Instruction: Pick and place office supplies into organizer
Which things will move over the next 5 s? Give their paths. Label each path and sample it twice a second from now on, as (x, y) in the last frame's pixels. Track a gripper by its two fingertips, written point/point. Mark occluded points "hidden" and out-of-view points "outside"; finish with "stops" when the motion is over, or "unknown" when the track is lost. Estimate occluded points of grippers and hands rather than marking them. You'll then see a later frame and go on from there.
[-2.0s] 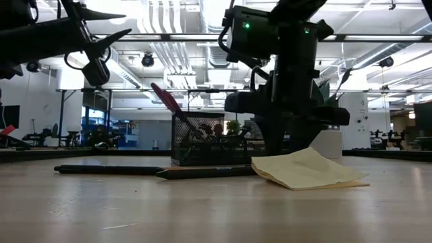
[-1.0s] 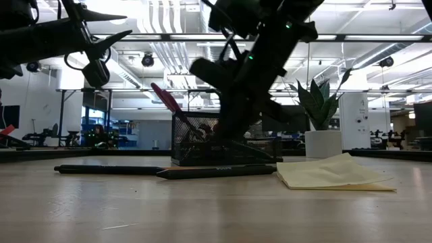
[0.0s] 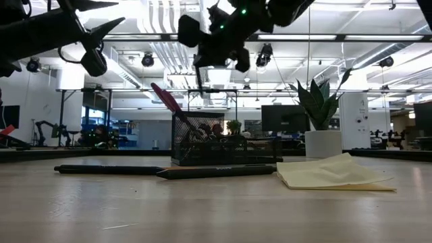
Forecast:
slim black pen: (198, 80) (202, 96) (205, 112) (203, 117) (197, 117) (193, 123) stops
black pen with white lettering: (217, 172) (217, 172) (217, 172) (217, 172) (217, 172) (217, 172) (217, 172) (217, 172) (217, 172) (218, 172) (219, 134)
yellow sticky notes: (333, 173) (333, 173) (333, 173) (333, 173) (333, 173) (333, 173) (333, 173) (333, 173) (352, 176) stops
robot's left gripper: (119, 12)/(114, 1) (113, 5)/outside (107, 5)/outside (106, 6)/outside (108, 8)/outside (108, 8)/outside (112, 14)/(106, 3) (113, 17)/(108, 6) stops
robot's right gripper: (195, 65)/(195, 65) (196, 85)/(197, 86) (207, 95)/(209, 96) (200, 94)/(204, 97) (190, 90)/(200, 96) (215, 90)/(225, 93) (248, 138)/(244, 135) (269, 159)/(256, 156) (269, 179)/(255, 177) (259, 181)/(255, 179) (245, 160)/(245, 160)

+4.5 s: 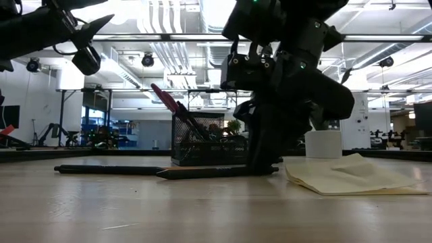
black pen with white lettering: (218, 172) (219, 134) (220, 97) (220, 99) (208, 117) (200, 124) (195, 129) (194, 132) (194, 132) hidden hidden
robot's right gripper: (259, 181)/(255, 179) (245, 160)/(245, 160) (234, 90)/(234, 89) (242, 91)/(242, 90) (232, 103)/(231, 103) (209, 101)/(209, 101) (223, 108)/(218, 105) (221, 109)/(220, 109) (210, 144)/(210, 146) (173, 159)/(173, 160) (166, 157)/(166, 157)

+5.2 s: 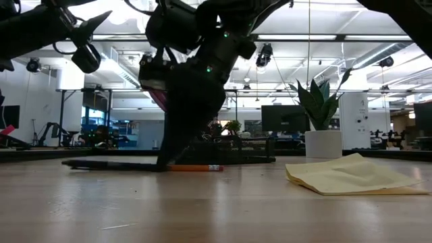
black pen with rubber grip: (115, 165) (114, 161) (113, 156) (109, 155) (106, 156) (105, 156) (104, 156) (102, 156) (101, 156) (102, 155) (105, 152)
robot's left gripper: (112, 14)/(106, 2) (112, 14)/(106, 3) (112, 14)/(106, 3) (112, 14)/(106, 3) (109, 55)/(105, 43) (73, 114)/(67, 107) (81, 139)/(71, 134) (88, 138)/(75, 132) (79, 145)/(63, 138) (71, 158)/(59, 154) (73, 153)/(71, 152)
robot's right gripper: (160, 163)/(161, 163) (158, 168)/(159, 168) (159, 168)/(159, 168) (146, 163)/(146, 163) (156, 174)/(156, 174) (157, 176)/(157, 176) (156, 175)/(156, 175) stops

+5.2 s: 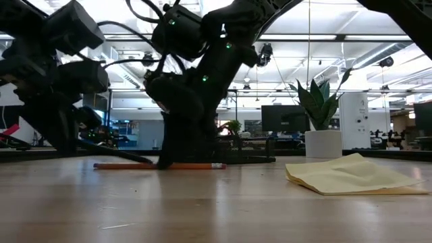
black pen with rubber grip: (107, 151) (124, 106) (152, 72) (170, 85) (181, 112) (190, 119) (188, 124) (188, 124) (189, 124) (194, 125) (196, 126)
orange pencil: (161, 166) (174, 165) stops
red-handled scissors: hidden (172, 111) (172, 111) (172, 111) (172, 112) (170, 112) (170, 112) (170, 112) (172, 113) (180, 117) (183, 119)
robot's left gripper: (75, 149)/(72, 148) (90, 112)/(88, 111) (133, 51)/(132, 51) (155, 77)/(153, 78) (167, 103)/(165, 104) (175, 101)/(168, 105) (160, 49)/(157, 48) (126, 86)/(123, 79) (151, 111)/(153, 106) (173, 125)/(176, 123) (138, 128)/(137, 125)
robot's right gripper: (161, 166)/(161, 166) (186, 126)/(186, 126) (237, 52)/(237, 52) (251, 47)/(251, 47) (258, 51)/(258, 51) (272, 60)/(272, 60) (277, 96)/(277, 96) (230, 106)/(230, 106) (226, 120)/(226, 120) stops

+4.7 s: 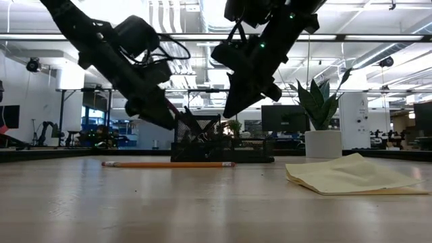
second orange pencil: (162, 165) (162, 165) (162, 165) (162, 165) (162, 165) (163, 164) (164, 155) (170, 136) (175, 117) (180, 100) (189, 114)
robot's left gripper: (173, 123)/(176, 121) (112, 133)/(109, 128) (111, 150)/(104, 149) (116, 161)/(108, 161) (117, 164)/(115, 164) (116, 165)/(116, 165) (121, 144)/(121, 144) (131, 78)/(131, 78) (141, 67)/(141, 67) (159, 76)/(159, 76) (167, 80)/(165, 82)
robot's right gripper: (225, 117)/(225, 117) (225, 118)/(225, 118) (225, 134)/(225, 134) (224, 136)/(227, 137) (230, 142)/(232, 143) (233, 146)/(235, 146) (232, 144)/(234, 144) (229, 133)/(232, 133) (232, 113)/(235, 113) stops

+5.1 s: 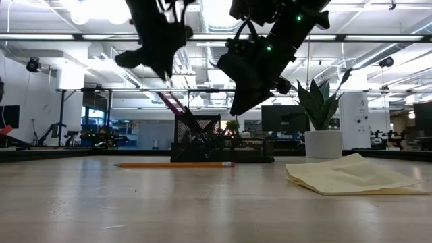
orange pencil: (174, 165) (174, 165) (174, 165) (174, 165) (175, 165) (174, 164) (184, 150) (202, 127) (221, 103) (220, 102) (207, 117)
robot's left gripper: (170, 76)/(167, 78) (146, 48)/(144, 49) (120, 72)/(118, 70) (123, 74)/(121, 72) (123, 75)/(121, 74) (123, 75)/(122, 74) (124, 75)/(123, 74) (125, 72)/(124, 71) stops
robot's right gripper: (233, 114)/(236, 114) (233, 123)/(233, 123) (226, 157)/(226, 156) (227, 159)/(228, 157) (227, 169)/(227, 167) (227, 177)/(227, 177) (224, 141)/(224, 141) (251, 101)/(251, 101) (262, 66)/(262, 66) (257, 84)/(257, 84) (228, 92)/(227, 91)

